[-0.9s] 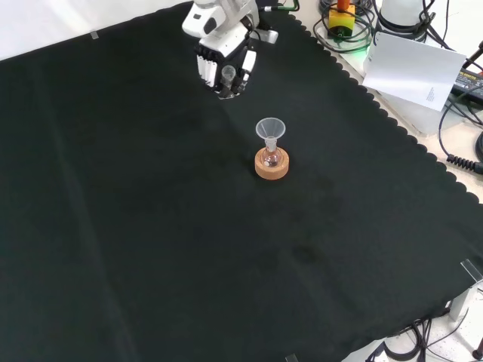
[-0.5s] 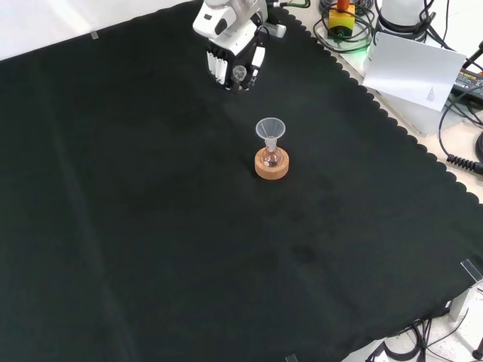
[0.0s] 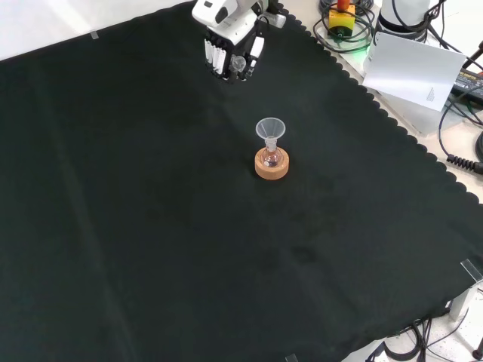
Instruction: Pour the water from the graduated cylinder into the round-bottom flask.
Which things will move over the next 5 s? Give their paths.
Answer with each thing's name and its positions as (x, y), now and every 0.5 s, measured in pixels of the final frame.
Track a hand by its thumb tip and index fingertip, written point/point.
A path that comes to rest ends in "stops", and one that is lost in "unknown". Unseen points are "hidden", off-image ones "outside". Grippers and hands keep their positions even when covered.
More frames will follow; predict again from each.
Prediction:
clear graduated cylinder: (236, 66) (244, 72) (251, 78) (256, 81) (256, 79) (257, 81) (258, 86) stops
white five-fingered robot hand: (246, 75)/(226, 77) (254, 80)/(234, 85) (263, 86)/(243, 93) (268, 87)/(248, 96) (268, 84)/(249, 94) (269, 86)/(250, 97) (270, 91)/(251, 102) (270, 95)/(251, 106) (269, 97)/(251, 107) (268, 93)/(249, 104) (269, 92)/(250, 103)

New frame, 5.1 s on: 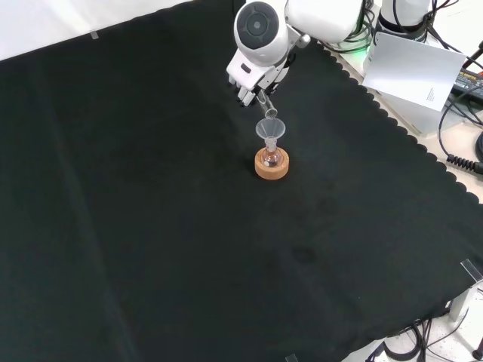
clear graduated cylinder: (258, 88) (258, 88) (256, 84) (254, 82) (252, 79) (252, 80) (253, 81) (253, 81) (254, 81) (252, 81) (251, 78)
white five-fingered robot hand: (269, 91)/(250, 103) (269, 91)/(250, 103) (266, 87)/(248, 100) (264, 85)/(245, 97) (263, 82)/(244, 95) (263, 83)/(245, 96) (263, 84)/(245, 97) (264, 84)/(245, 98) (264, 84)/(245, 98) (264, 84)/(244, 96) (263, 83)/(243, 92)

